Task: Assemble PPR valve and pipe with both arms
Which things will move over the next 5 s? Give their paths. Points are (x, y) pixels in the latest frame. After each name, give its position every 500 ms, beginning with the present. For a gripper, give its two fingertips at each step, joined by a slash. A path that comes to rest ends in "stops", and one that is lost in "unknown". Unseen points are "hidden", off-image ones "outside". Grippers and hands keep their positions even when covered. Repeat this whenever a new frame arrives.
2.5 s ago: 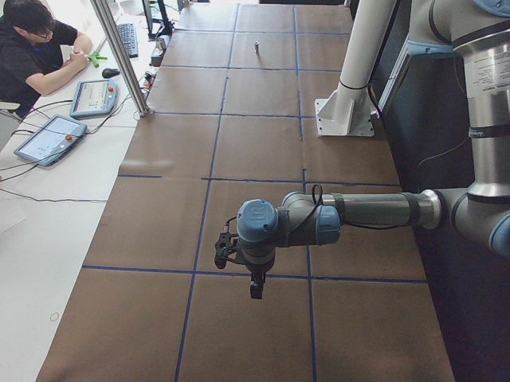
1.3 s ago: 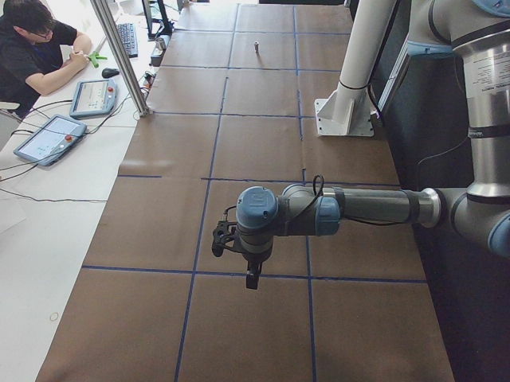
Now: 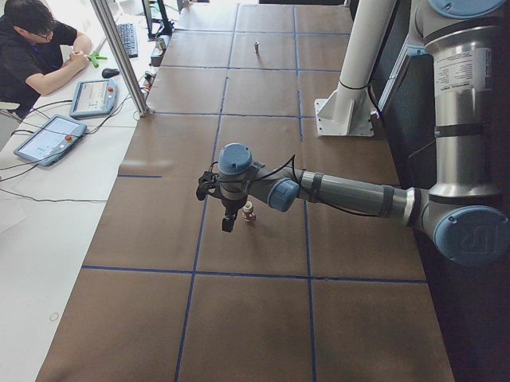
brass and white PPR valve: (249, 212) (249, 212) (249, 212) (249, 212) (249, 212) (249, 212) (249, 212) (248, 206) (246, 185) (244, 165) (249, 128)
robot's left gripper: (231, 228)/(238, 204) (235, 215)/(240, 194) (240, 216)/(245, 197) (243, 217)/(247, 198) (246, 216)/(250, 196) (247, 215)/(251, 195) (246, 215)/(251, 196) (248, 213)/(250, 204) (248, 208)/(250, 200) (243, 168)/(244, 161) (251, 120)/(251, 114)

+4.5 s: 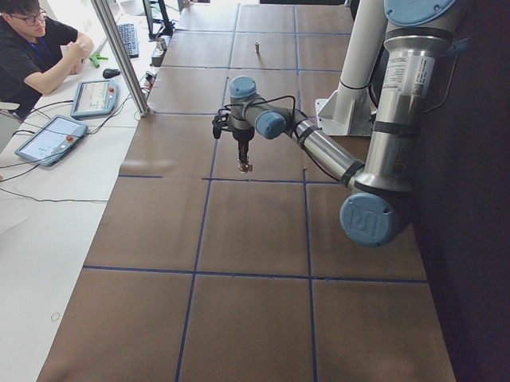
brass and white PPR valve: (244, 164) (249, 126) (252, 112) (254, 110) (255, 109) (256, 110) (256, 109) (256, 109) hidden hidden hidden
robot's left gripper: (244, 164)/(244, 158) (251, 118)/(251, 113) (251, 101)/(251, 96) (253, 104)/(253, 100) (255, 105)/(255, 101) (255, 106)/(255, 102) (256, 108)/(254, 99) (256, 108)/(255, 96) (249, 126)/(252, 113) (228, 168)/(236, 152) (226, 229)/(235, 206)
robot's right gripper: (259, 2)/outside (259, 2)/outside (259, 2)/outside (259, 3)/outside (260, 3)/outside (260, 3)/outside (260, 3)/outside (260, 4)/outside (258, 6)/outside (255, 9)/(252, 3) (249, 17)/(248, 11)

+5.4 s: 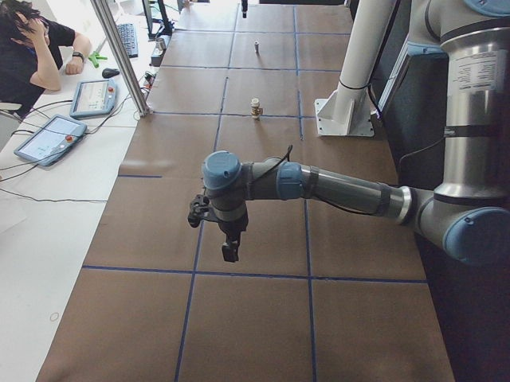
short metal pipe fitting: (257, 47) (257, 47) (257, 47) (257, 47) (257, 47) (257, 47) (256, 46) (253, 47) (250, 59) (247, 71) (245, 81)
robot's left gripper: (243, 271)/(249, 242) (249, 280)/(254, 251) (249, 279)/(253, 249) (249, 278)/(253, 248) (249, 279)/(253, 249) (249, 278)/(253, 248) stops
robot's right gripper: (246, 24)/(245, 18) (252, 36)/(251, 30) (258, 46)/(256, 39) (260, 48)/(257, 41) (260, 49)/(257, 42) (259, 48)/(258, 45) (258, 47)/(258, 45) (252, 41)/(251, 39) (250, 49)/(250, 47) (251, 65)/(252, 63) (246, 83)/(248, 80)

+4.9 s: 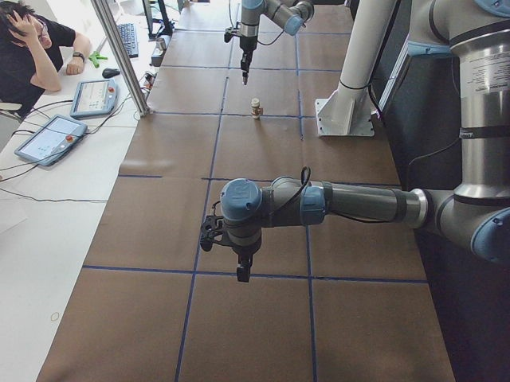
short metal pipe fitting: (245, 80) (248, 85) (251, 91) (253, 95) (255, 96) stops
robot's right gripper: (248, 78)/(249, 76) (249, 92)/(251, 89) (253, 94)/(255, 91) (256, 95)/(257, 92) (257, 96)/(259, 92) (257, 96)/(259, 92) (259, 97)/(260, 93) (260, 98)/(261, 94) (260, 99)/(261, 95) (258, 101)/(263, 88) (249, 91)/(254, 79)

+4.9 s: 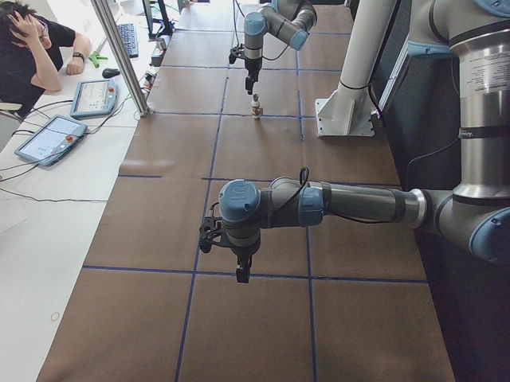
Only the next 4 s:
robot's left gripper: (246, 276)/(250, 247) (247, 279)/(251, 249) (247, 282)/(250, 252) (243, 293)/(248, 263) (249, 297)/(254, 267) stops
robot's right gripper: (254, 96)/(258, 84) (237, 74)/(239, 63) (238, 43)/(237, 33) (252, 14)/(248, 6) outside (274, 2)/outside (269, 3)/outside stops

